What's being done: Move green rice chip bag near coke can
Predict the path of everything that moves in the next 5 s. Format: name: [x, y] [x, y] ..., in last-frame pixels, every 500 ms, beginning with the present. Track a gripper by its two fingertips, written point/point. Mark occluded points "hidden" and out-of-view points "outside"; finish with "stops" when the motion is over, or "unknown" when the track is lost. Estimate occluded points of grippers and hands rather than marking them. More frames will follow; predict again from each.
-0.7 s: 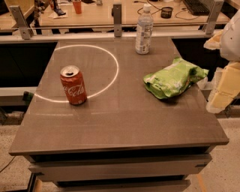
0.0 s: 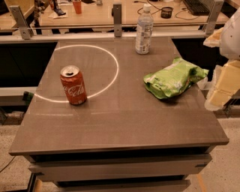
green rice chip bag: [174, 79] [174, 79] [174, 79] [174, 79] [174, 79] [173, 78] [174, 78] [175, 78] [176, 79] [172, 77] [160, 70]
robot gripper with yellow fingers: [204, 44]/[209, 108] [200, 39]/[204, 100] [191, 38]/[196, 93] [179, 46]/[187, 95] [173, 53]/[183, 95] [169, 62]/[178, 92] [167, 68]/[174, 85] [169, 69]/[173, 79] [169, 68]/[173, 76] [166, 65]/[169, 71] [155, 56]/[157, 59]

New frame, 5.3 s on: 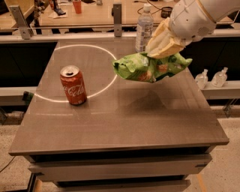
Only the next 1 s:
green rice chip bag: [151, 67] [138, 70] [127, 76]
robot gripper with yellow fingers: [146, 52]/[149, 56] [133, 55]/[135, 58] [121, 61]/[124, 65]

